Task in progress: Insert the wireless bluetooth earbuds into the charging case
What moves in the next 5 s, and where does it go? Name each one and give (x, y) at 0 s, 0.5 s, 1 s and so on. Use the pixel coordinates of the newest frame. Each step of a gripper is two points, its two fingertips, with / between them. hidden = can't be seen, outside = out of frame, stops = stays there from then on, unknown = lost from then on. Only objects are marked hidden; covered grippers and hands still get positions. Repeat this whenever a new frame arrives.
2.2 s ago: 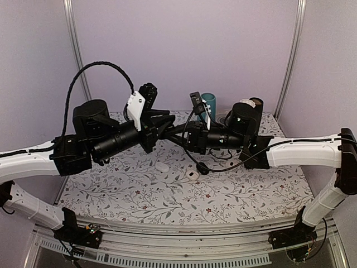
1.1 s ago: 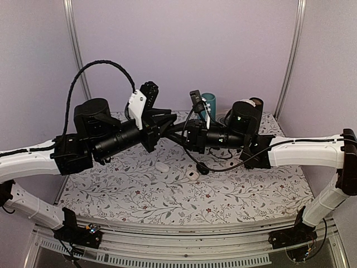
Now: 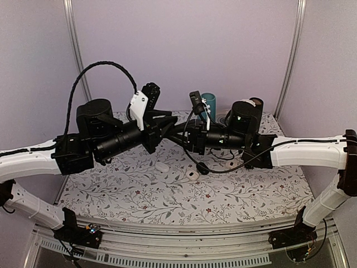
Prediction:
black earbud charging case: (165, 129) (166, 128) (167, 125) (169, 121) (171, 117) (172, 113) (171, 110) (169, 106) (168, 106) (167, 107) (166, 109)
robot's left gripper: (173, 115)/(177, 120) (171, 115)/(178, 122) (170, 115)/(178, 122) (166, 112)/(177, 121) (152, 93)/(164, 98) (155, 106)/(174, 111) (148, 110)/(171, 111) (149, 109)/(173, 109) (150, 108)/(174, 106) stops
robot's right gripper: (166, 133)/(168, 130) (167, 132)/(168, 129) (167, 130)/(169, 128) (167, 131)/(169, 128) (168, 130)/(170, 126) (171, 122)/(175, 118) (169, 118)/(174, 115) (167, 115)/(171, 111) (165, 116)/(170, 112) (164, 117)/(168, 113) (164, 119)/(168, 115)

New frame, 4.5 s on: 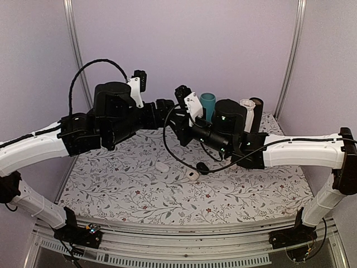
robot's left gripper: (150, 107)/(172, 105) (151, 108)/(172, 106) (151, 109)/(171, 108) (151, 110)/(171, 108) (149, 109)/(169, 107) (147, 110)/(166, 108) (146, 105)/(170, 103) (147, 106)/(172, 103) (148, 103)/(173, 100) (149, 102)/(172, 100) (149, 103)/(170, 100)

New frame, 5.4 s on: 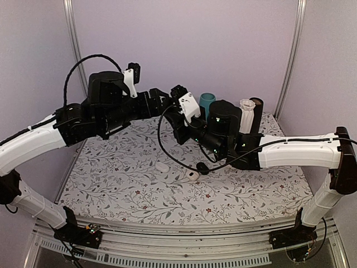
black earbud charging case: (167, 104) (164, 109) (162, 118) (160, 127) (159, 135) (157, 139) (158, 142) (158, 140) (159, 136) (159, 130) (158, 136)
robot's left gripper: (147, 100)/(167, 97) (136, 93)/(155, 89) (139, 91)/(155, 96) (143, 95)/(158, 108) (144, 102)/(157, 121) (146, 104)/(157, 129) (147, 107)/(159, 132) (148, 110)/(159, 136) (152, 117)/(162, 144) (144, 107)/(159, 128) (137, 97)/(146, 106)
robot's right gripper: (164, 114)/(169, 110) (163, 118)/(168, 114) (164, 127)/(166, 122) (164, 136)/(164, 131) (165, 144)/(164, 140) (163, 147)/(162, 143) (164, 151)/(163, 146) (163, 151)/(163, 146) (162, 144)/(163, 139) (162, 138)/(163, 133) (162, 145)/(162, 139)

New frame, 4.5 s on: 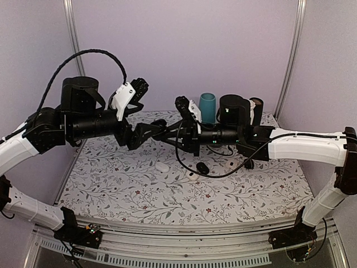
black earbud charging case: (160, 130) (158, 135) (157, 141) (157, 138) (156, 140) (156, 135) (158, 130) (157, 130) (156, 130) (156, 130) (157, 127)
robot's left gripper: (143, 108)/(159, 129) (137, 97)/(147, 107) (149, 111)/(155, 119) (155, 121)/(158, 129) (154, 121)/(157, 129) (146, 114)/(149, 123) (150, 119)/(152, 124) (155, 121)/(157, 125) (153, 117)/(156, 120) (152, 116)/(156, 120) (151, 119)/(153, 123)
robot's right gripper: (161, 138)/(163, 133) (162, 144)/(162, 139) (163, 152)/(162, 146) (164, 145)/(163, 140) (162, 147)/(161, 142) (162, 143)/(161, 139) (161, 136)/(162, 132) (160, 137)/(160, 134) (160, 138)/(160, 134) (160, 138)/(160, 134) (159, 135)/(160, 131)

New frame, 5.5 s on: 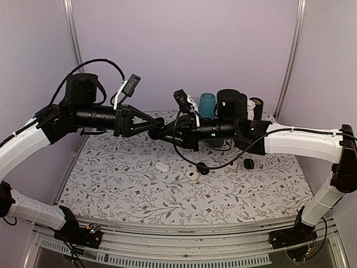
robot's left gripper: (153, 121)/(156, 124) (155, 117)/(158, 120) (152, 113)/(155, 116) (149, 117)/(151, 121) (151, 118)/(153, 122) (150, 118)/(151, 123) (150, 121)/(152, 125) (152, 122)/(155, 127) (153, 123)/(156, 127) stops

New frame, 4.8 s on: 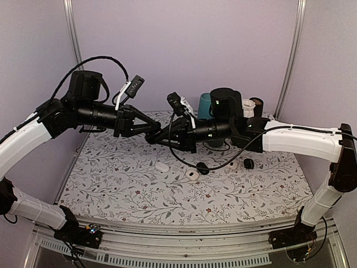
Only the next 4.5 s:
black earbud charging case: (153, 133) (153, 130) (153, 127) (153, 128) (153, 128) (154, 129) (155, 128) (156, 130) (152, 139) (147, 152)
robot's left gripper: (154, 124)/(156, 127) (154, 125)/(156, 127) (152, 122)/(154, 125) (143, 109)/(146, 113) (143, 112)/(147, 115) (152, 118)/(155, 123) (151, 116)/(154, 121) (127, 115)/(135, 117) (120, 121)/(129, 121) (119, 120)/(128, 120)
robot's right gripper: (156, 140)/(157, 136) (156, 137)/(158, 133) (156, 134)/(158, 130) (155, 133)/(157, 129) (158, 136)/(158, 131) (158, 135)/(158, 131) (158, 134)/(159, 130) (158, 133)/(160, 130) (155, 145)/(157, 143) (147, 155)/(150, 153)

